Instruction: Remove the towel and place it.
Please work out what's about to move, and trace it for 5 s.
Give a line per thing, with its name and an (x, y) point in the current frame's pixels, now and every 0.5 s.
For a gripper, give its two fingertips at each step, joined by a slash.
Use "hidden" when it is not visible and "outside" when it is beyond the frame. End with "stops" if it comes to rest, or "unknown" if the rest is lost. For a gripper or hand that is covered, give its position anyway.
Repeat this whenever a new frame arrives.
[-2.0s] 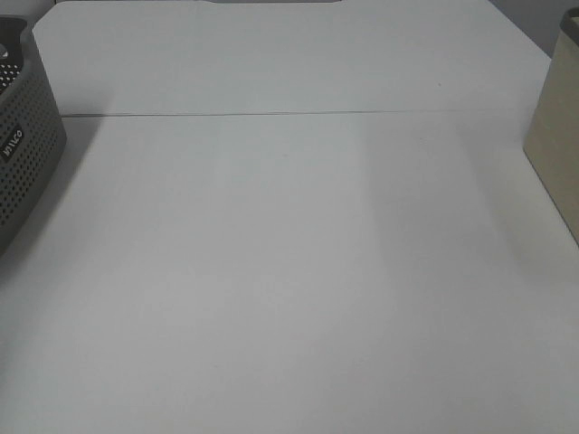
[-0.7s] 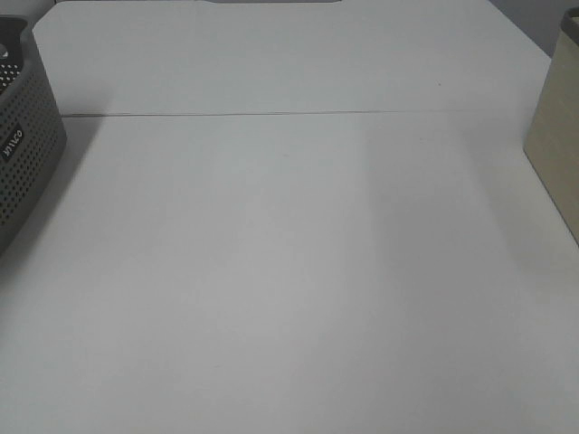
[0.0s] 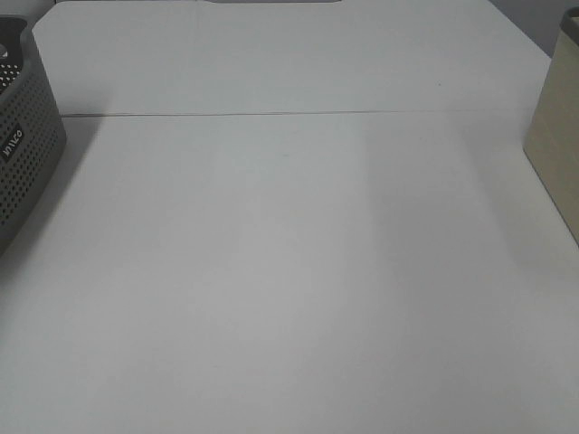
dark grey towel: hidden hidden hidden hidden (67, 80) (118, 83) (152, 90) (166, 101) (175, 112) (178, 109) (181, 111)
right gripper: outside outside outside outside outside (474, 183)/(525, 156) (371, 160)/(406, 135) (292, 160)/(328, 135) (227, 175)/(271, 150) (248, 167)/(269, 156) (256, 170)/(264, 165)

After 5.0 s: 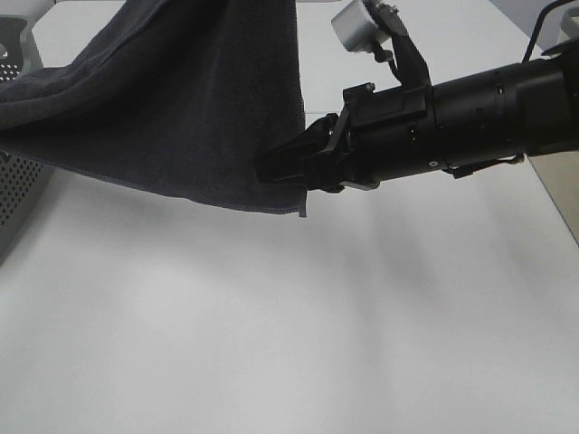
dark grey towel: (181, 111) (198, 104) (250, 74) (308, 112) (354, 100) (314, 84) (302, 73) (274, 80) (274, 76) (268, 70) (260, 70)
right gripper: (256, 170)/(264, 165) (303, 155)/(302, 150) (394, 72)/(392, 69) outside outside outside outside outside outside outside outside

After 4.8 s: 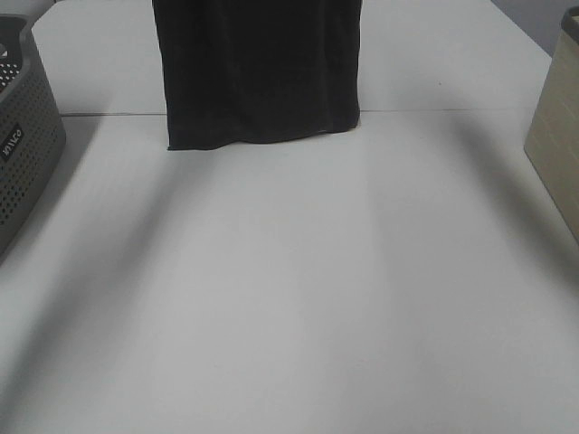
dark grey towel: (258, 70) (264, 70) (270, 75) (274, 72) (284, 74) (280, 88) (266, 117) (288, 185) (288, 276) (280, 314) (279, 311)
left gripper: outside outside outside outside outside outside outside (36, 171)/(36, 178) (25, 316)/(25, 324) outside outside
right gripper: outside outside outside outside outside outside outside (504, 119)/(504, 111) (517, 301)/(517, 294) (500, 429)/(503, 423) outside

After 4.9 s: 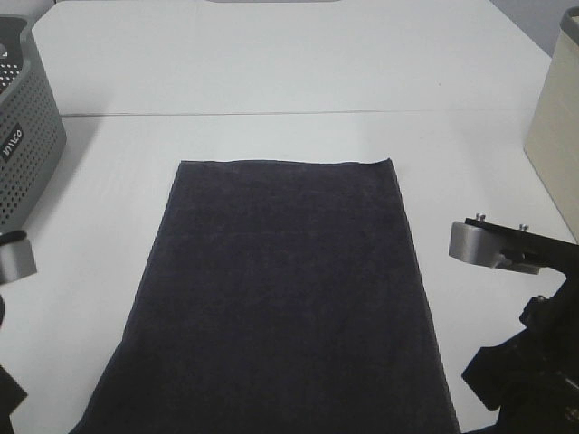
left gripper: outside outside outside outside outside outside outside (119, 147)/(170, 142) (141, 168)/(185, 161) (150, 182)/(192, 173) (170, 183)/(212, 175)
right gripper: outside outside outside outside outside (431, 370)/(484, 358) (418, 251)/(467, 250) (405, 132)/(451, 143) (394, 151)/(436, 163) (387, 173)/(426, 187) (375, 171)/(413, 177)

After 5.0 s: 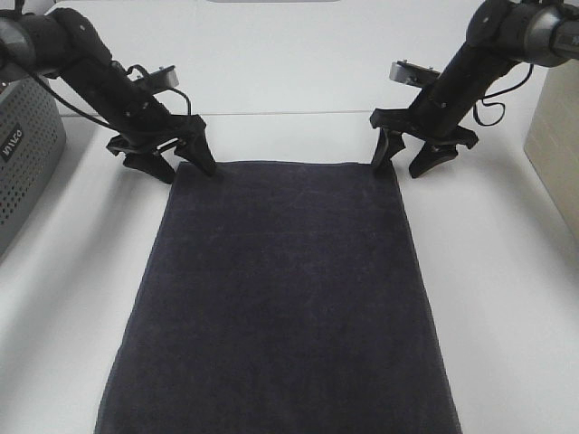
dark grey towel: (280, 310) (280, 310) (281, 310) (286, 299) (285, 286) (280, 274) (274, 272) (274, 277) (273, 282) stops
left gripper: (170, 183)/(212, 175) (184, 181)/(218, 180) (203, 186)/(216, 186) (208, 158)/(213, 158) (208, 122)/(212, 122) (206, 95)/(211, 94) (205, 90)/(209, 89) (206, 102)/(211, 100) (204, 109)/(216, 108) (190, 101)/(214, 102) (143, 62)/(187, 68)
right gripper: (375, 171)/(413, 177) (381, 176)/(399, 177) (372, 177)/(378, 177) (377, 144)/(381, 144) (377, 109)/(381, 109) (371, 82)/(376, 82) (367, 81)/(371, 81) (363, 94)/(368, 95) (357, 101)/(372, 100) (355, 95)/(393, 91) (377, 41)/(422, 40)

